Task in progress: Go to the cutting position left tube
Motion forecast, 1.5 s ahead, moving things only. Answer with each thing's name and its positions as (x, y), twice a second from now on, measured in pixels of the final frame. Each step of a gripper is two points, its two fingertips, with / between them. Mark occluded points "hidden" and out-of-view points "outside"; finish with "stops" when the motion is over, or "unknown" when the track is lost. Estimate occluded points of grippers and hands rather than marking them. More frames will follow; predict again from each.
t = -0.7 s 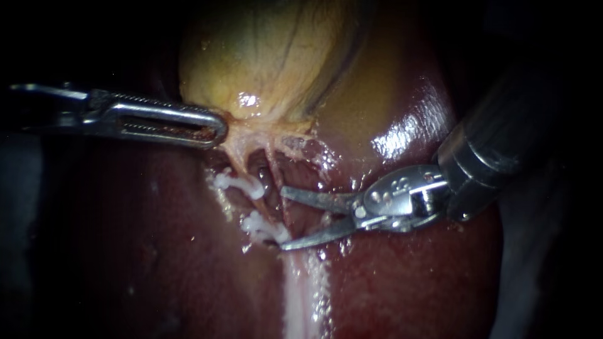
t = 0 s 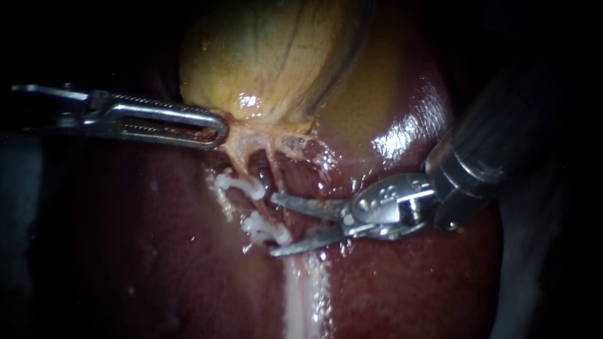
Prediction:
right gripper: (271, 197)/(269, 253) (262, 197)/(253, 247) (253, 196)/(234, 239) (235, 202)/(210, 244)

